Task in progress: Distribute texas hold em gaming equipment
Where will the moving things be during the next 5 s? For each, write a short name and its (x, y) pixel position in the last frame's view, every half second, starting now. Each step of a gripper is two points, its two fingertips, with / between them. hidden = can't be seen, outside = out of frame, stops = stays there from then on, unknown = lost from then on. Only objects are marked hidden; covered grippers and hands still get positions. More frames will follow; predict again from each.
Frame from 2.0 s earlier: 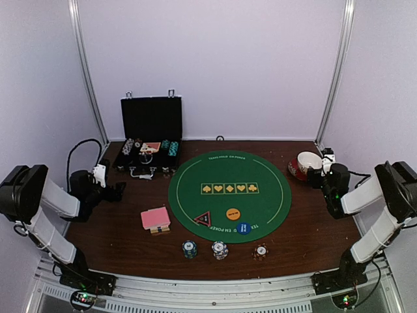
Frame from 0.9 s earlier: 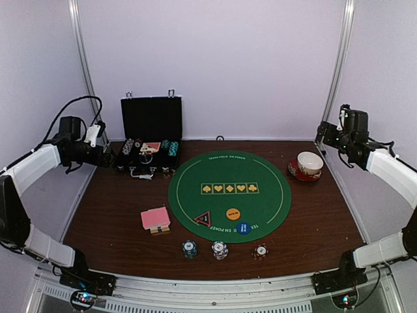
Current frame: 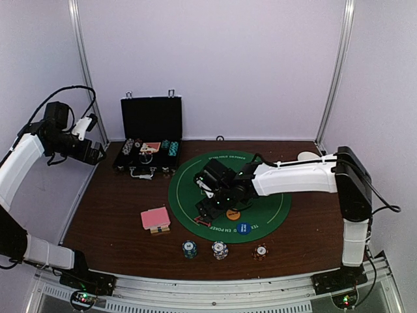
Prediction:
red and black triangular all-in marker: (203, 219) (203, 219) (203, 219) (193, 213) (182, 203) stops
orange big blind button: (233, 214) (233, 214) (233, 214) (233, 214) (233, 214) (233, 214) hidden hidden hidden (233, 176) (233, 176)
robot's left gripper: (86, 150)/(105, 156) (87, 146)/(106, 152) (88, 144)/(106, 150) stops
robot's right gripper: (202, 214)/(220, 202) (201, 221)/(215, 211) (202, 227)/(212, 220) (196, 219)/(201, 215) (184, 208)/(191, 203) (206, 208)/(226, 196) (229, 226)/(247, 215) (230, 221)/(243, 215) (229, 206)/(237, 203) (228, 172)/(236, 170) (222, 169)/(237, 165)

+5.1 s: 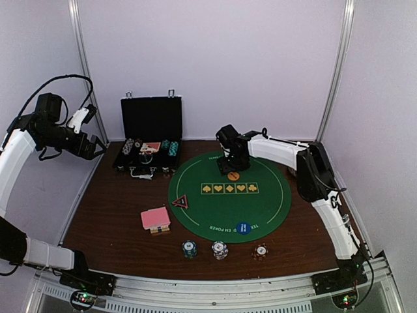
orange big blind button: (233, 176) hidden hidden hidden hidden (231, 164) stops
robot's right gripper: (224, 171)/(239, 167) (231, 180)/(242, 177) (227, 174)/(234, 172) (227, 169)/(239, 167) (224, 206)/(238, 200) (237, 223)/(246, 219) (237, 226)/(254, 218) (247, 243)/(268, 228) (251, 254)/(270, 241) (250, 255)/(265, 245) (253, 254)/(262, 247)

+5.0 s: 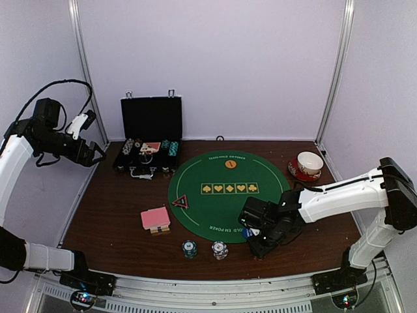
small stack of red and black poker chips: hidden hidden (245, 186) (241, 174) hidden hidden (240, 174) (240, 174) (240, 174) (240, 174) hidden
small stack of red and black poker chips: (260, 252) (260, 252) (260, 252) (260, 252) (260, 252) (260, 252) (260, 252) (260, 252) hidden hidden (212, 218)
robot's left gripper: (88, 150)/(106, 157) (89, 152)/(106, 159) (90, 157)/(106, 165) (91, 158)/(106, 167) (92, 158)/(107, 167) (90, 156)/(106, 165) stops
robot's right gripper: (253, 254)/(262, 247) (249, 241)/(258, 234) (235, 181)/(245, 179) (235, 171)/(244, 169) (233, 172)/(249, 169) (236, 182)/(258, 174) (250, 252)/(272, 237) (249, 257)/(267, 246) (253, 256)/(263, 249) (252, 249)/(261, 243) (204, 219)/(214, 213)

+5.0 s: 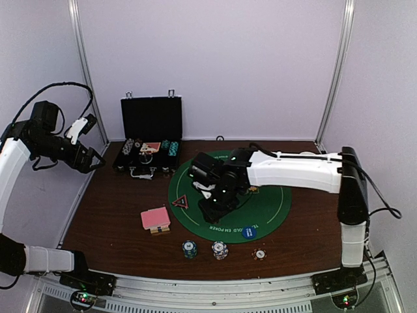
small stack of red and black poker chips: (214, 218) (194, 217) stops
small stack of red and black poker chips: (259, 254) (259, 254) (259, 254) (259, 254) (259, 254) (259, 254) (259, 254) hidden hidden (263, 226) (263, 226)
robot's right gripper: (208, 220)/(218, 214) (188, 218)/(197, 213) (184, 219)/(200, 210) (217, 215)/(238, 204) (250, 255)/(273, 243) (248, 256)/(265, 248) (249, 258)/(267, 249) (257, 258)/(266, 253) (259, 232)/(268, 227) (260, 228)/(269, 223) (250, 223)/(267, 214)

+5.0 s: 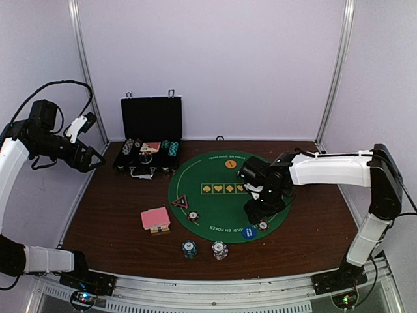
small stack of white and blue poker chips: (219, 248) (219, 248) (219, 248) hidden hidden (225, 225) (239, 180) (229, 177) stops
robot's right gripper: (250, 223)/(267, 214) (213, 247)/(232, 231) (209, 254)/(226, 238) (211, 253)/(223, 241) (214, 251)/(221, 243) (210, 235)/(219, 228) (230, 181)/(239, 177) (222, 175)/(231, 172) (224, 176)/(232, 174) (220, 177)/(233, 173) (212, 172)/(227, 167)

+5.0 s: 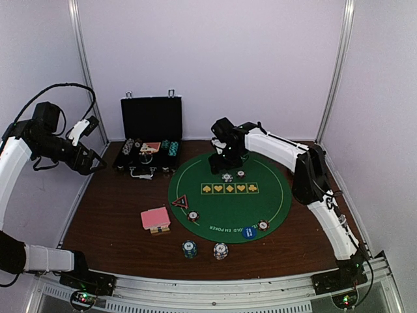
robot's right gripper: (213, 173)/(228, 168) (200, 199)/(219, 188) (209, 254)/(227, 237) (212, 257)/(228, 242) (213, 259)/(226, 246) (212, 255)/(222, 245) (215, 254)/(222, 246) (215, 253)/(222, 245) (215, 252)/(222, 244) (202, 228)/(210, 220) (204, 227)/(211, 221)

